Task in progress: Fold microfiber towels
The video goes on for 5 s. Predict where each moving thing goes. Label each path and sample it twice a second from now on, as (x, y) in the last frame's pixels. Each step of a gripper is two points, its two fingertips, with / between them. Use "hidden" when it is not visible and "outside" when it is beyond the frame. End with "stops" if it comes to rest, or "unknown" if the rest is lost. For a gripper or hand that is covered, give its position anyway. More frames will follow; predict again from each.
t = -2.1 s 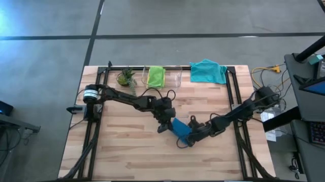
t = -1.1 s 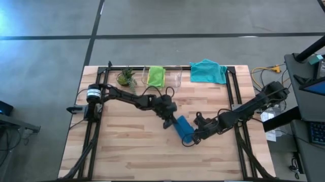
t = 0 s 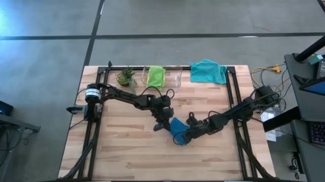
blue microfiber towel: (179, 131) (178, 131) (170, 130) (163, 128) (158, 124) (158, 124) (166, 124) (177, 123) (171, 111) (171, 106) (171, 105)
robot's left gripper: (170, 131)/(170, 131) (174, 126)/(174, 126) (156, 131)/(156, 131) (156, 117)/(155, 117) (156, 113)/(155, 117) (155, 113)/(155, 117) (154, 113)/(154, 117) (159, 112)/(159, 116) (173, 96)/(173, 100) (168, 94)/(170, 98) (168, 91)/(170, 95)
robot's right gripper: (184, 134)/(185, 134) (182, 139)/(183, 138) (182, 137)/(182, 137) (181, 136)/(181, 135) (177, 125)/(177, 120) (173, 127)/(170, 123) (175, 122)/(175, 122) (179, 114)/(179, 114) (175, 100)/(175, 100) (174, 95)/(174, 95) (171, 91)/(171, 91)

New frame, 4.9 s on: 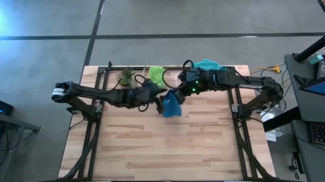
blue microfiber towel: (172, 105) (170, 103) (170, 104) (173, 104) (175, 105) (172, 101) (170, 95) (170, 121) (171, 129) stops
robot's left gripper: (167, 90)/(170, 94) (166, 93)/(168, 97) (162, 92)/(165, 96) (164, 95)/(166, 99) (158, 100)/(158, 100) (150, 90)/(150, 90) (148, 93)/(148, 93) (148, 137)/(148, 137) (152, 149)/(152, 149) (151, 149)/(151, 149) (152, 142)/(152, 142)
robot's right gripper: (172, 92)/(172, 92) (171, 92)/(171, 92) (174, 92)/(174, 92) (177, 90)/(177, 90) (191, 97)/(191, 97) (193, 93)/(193, 93) (193, 92)/(193, 92) (193, 133)/(193, 133) (192, 149)/(192, 149) (193, 149)/(193, 149) (192, 140)/(192, 140)

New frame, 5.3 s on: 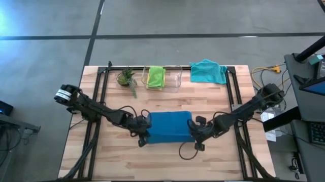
blue microfiber towel: (170, 127) (170, 126) (170, 124) (170, 122) (170, 121) (170, 121) (170, 126) (171, 139) (171, 144) (166, 139) (161, 139)
robot's left gripper: (150, 136)/(150, 136) (151, 129)/(151, 129) (149, 122)/(149, 122) (150, 115)/(150, 115) (147, 111)/(148, 113) (150, 112)/(152, 117) (149, 124)/(149, 124) (153, 147)/(153, 147) (159, 154)/(159, 154) (150, 145)/(150, 145) (140, 141)/(140, 142)
robot's right gripper: (191, 136)/(191, 136) (189, 128)/(189, 128) (187, 121)/(187, 121) (187, 115)/(187, 115) (190, 113)/(191, 111) (183, 125)/(184, 121) (185, 136)/(186, 133) (188, 141)/(188, 138) (191, 159)/(190, 155) (171, 156)/(171, 151) (167, 145)/(168, 141)

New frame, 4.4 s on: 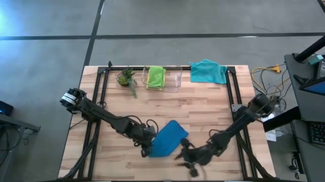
blue microfiber towel: (167, 140) (162, 139) (159, 135) (161, 127) (162, 124) (163, 131) (164, 135) (164, 135) (164, 135) (164, 135) (159, 148)
robot's left gripper: (151, 145)/(151, 145) (141, 141)/(141, 142) (138, 132)/(140, 138) (127, 125)/(131, 132) (140, 129)/(143, 136) (147, 137)/(150, 144) (156, 149)/(156, 152) (142, 144)/(142, 146) (131, 154)/(131, 155) (127, 157)/(127, 157) (128, 156)/(127, 157)
robot's right gripper: (176, 165)/(175, 160) (167, 146)/(167, 142) (171, 141)/(172, 137) (175, 129)/(176, 126) (171, 129)/(172, 127) (176, 121)/(176, 120) (178, 135)/(178, 133) (167, 151)/(167, 149) (160, 159)/(159, 153) (161, 156)/(160, 154) (156, 163)/(156, 163)

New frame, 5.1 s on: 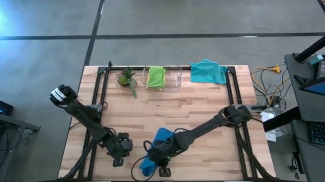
blue microfiber towel: (157, 151) (159, 152) (164, 155) (164, 151) (165, 147) (165, 139) (165, 130) stops
robot's left gripper: (129, 155)/(129, 156) (136, 155)/(136, 156) (137, 153)/(137, 154) (137, 152)/(137, 153) (140, 144)/(140, 145) (144, 135)/(144, 136) (145, 134)/(145, 135) (143, 138)/(143, 139) (141, 141)/(141, 142) (142, 143)/(142, 144) (145, 144)/(144, 145)
robot's right gripper: (156, 165)/(156, 165) (162, 166)/(162, 166) (167, 174)/(167, 173) (171, 164)/(171, 158) (173, 139)/(174, 136) (165, 123)/(166, 121) (164, 145)/(164, 143) (157, 154)/(157, 149) (156, 149)/(156, 148) (153, 148)/(153, 148) (173, 148)/(173, 148)

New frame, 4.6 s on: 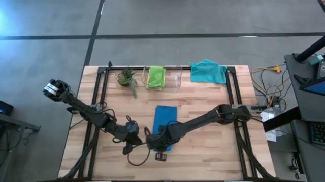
blue microfiber towel: (165, 128) (165, 128) (165, 128) (165, 128) (165, 128) (164, 128) (164, 128) (168, 126) (172, 123) (168, 123) (166, 127)
robot's left gripper: (142, 143)/(142, 144) (147, 144)/(146, 146) (154, 144)/(152, 150) (153, 143)/(151, 148) (155, 146)/(152, 150) (153, 145)/(152, 147) (157, 142)/(157, 142) (169, 120)/(169, 120) (171, 116)/(171, 116) (169, 116)/(169, 116) (168, 119)/(168, 119)
robot's right gripper: (158, 147)/(158, 147) (178, 149)/(178, 149) (183, 146)/(183, 146) (182, 144)/(182, 144) (181, 142)/(181, 142) (181, 142)/(181, 142) (179, 142)/(179, 142) (177, 140)/(178, 138) (176, 133)/(181, 128) (174, 125)/(178, 120) (169, 123)/(172, 117)

